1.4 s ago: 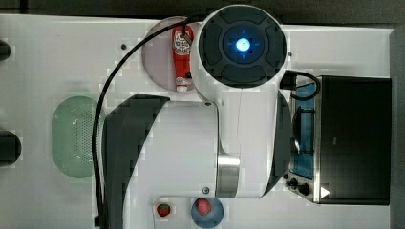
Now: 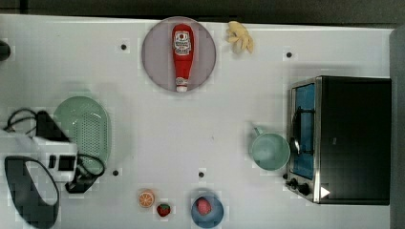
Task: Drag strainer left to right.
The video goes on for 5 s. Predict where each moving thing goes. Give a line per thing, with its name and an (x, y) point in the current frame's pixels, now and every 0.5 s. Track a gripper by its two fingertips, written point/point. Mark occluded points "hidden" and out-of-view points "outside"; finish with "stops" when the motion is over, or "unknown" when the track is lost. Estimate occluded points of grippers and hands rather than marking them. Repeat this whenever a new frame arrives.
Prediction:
green oval strainer: (82, 137) (82, 137) (83, 138) (88, 141) (93, 142) (103, 142) (134, 138) (163, 136) (192, 135) (214, 135) (220, 135)
gripper: (88, 176)/(66, 149) (66, 172)/(55, 141) (87, 156)/(85, 128) (112, 163)/(114, 138) (115, 155)/(115, 130) (123, 153)/(124, 127) (155, 150)/(158, 125) (184, 150)/(187, 125) (210, 147)/(212, 122) (232, 147)/(234, 121) (230, 153)/(226, 128)

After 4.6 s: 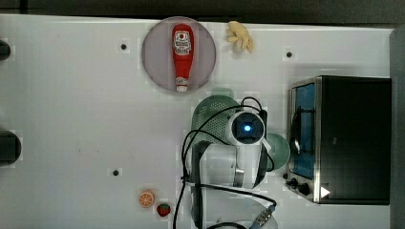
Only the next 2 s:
gripper: (236, 148)/(238, 122) (226, 153)/(219, 128) (234, 142)/(217, 111) (238, 172)/(210, 132) (240, 171)/(211, 132)

